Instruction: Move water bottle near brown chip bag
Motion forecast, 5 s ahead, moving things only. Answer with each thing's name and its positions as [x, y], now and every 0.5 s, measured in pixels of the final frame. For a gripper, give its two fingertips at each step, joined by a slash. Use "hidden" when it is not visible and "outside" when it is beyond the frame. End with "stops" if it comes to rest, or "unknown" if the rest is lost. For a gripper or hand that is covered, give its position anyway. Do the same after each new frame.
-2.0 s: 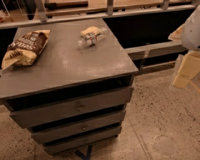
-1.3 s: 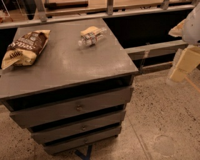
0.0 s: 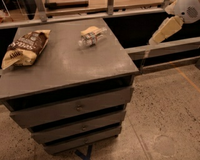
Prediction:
robot gripper with yellow fingers: [151, 43]/[165, 10] [143, 39]/[154, 7] [137, 38]/[147, 6] [133, 40]/[140, 10] [129, 42]/[134, 15] [125, 43]/[126, 15] [119, 44]/[112, 17] [116, 43]/[108, 15] [112, 39]/[109, 10] [110, 36]/[114, 7] [108, 31]/[119, 3]

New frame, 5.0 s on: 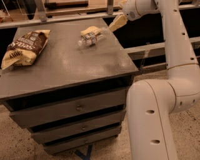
robot gripper with yellow fingers: [108, 31]/[119, 3] [107, 27]/[122, 1] [107, 25]/[124, 0] [109, 24]/[125, 0] [111, 20]/[129, 0] [107, 24]/[128, 1] [102, 35]/[123, 11] [95, 41]/[117, 16] [87, 44]/[110, 18] [85, 47]/[104, 18] [86, 50]/[102, 16]

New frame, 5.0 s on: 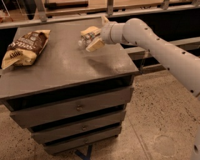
robot gripper with yellow fingers: [86, 50]/[102, 16] [85, 50]/[102, 15] [85, 50]/[102, 15] [83, 50]/[100, 15] [82, 49]/[98, 14] [81, 49]/[96, 13] [80, 48]/[92, 14] [78, 47]/[87, 18] [77, 46]/[82, 23] [76, 44]/[78, 27] [76, 39]/[77, 32]

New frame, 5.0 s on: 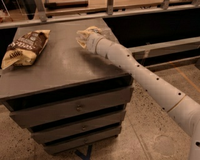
clear plastic water bottle: [95, 35] [93, 33] [87, 25] [80, 22] [74, 21] [65, 20] [61, 20] [56, 20] [51, 24] [42, 27] [34, 25]
robot gripper with yellow fingers: [76, 39]/[77, 32] [73, 36]/[74, 30] [70, 27]/[71, 22] [65, 22]/[66, 16] [58, 17]/[59, 12] [49, 9]/[50, 4] [45, 8]/[47, 3] [40, 5]/[41, 1] [32, 8]/[33, 3] [21, 16]/[22, 10] [12, 19]/[12, 14]

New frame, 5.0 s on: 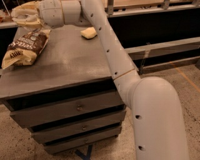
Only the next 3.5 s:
clear plastic water bottle: [34, 25] [35, 25] [35, 26] [35, 27] [34, 29] [39, 31] [40, 33] [39, 36]
robot gripper with yellow fingers: [12, 19]/[12, 14] [14, 24]/[13, 19] [16, 30]/[14, 24] [17, 34]/[14, 28] [16, 37]/[12, 31] [21, 37]/[18, 31] [22, 37]/[19, 32] [21, 39]/[18, 33]

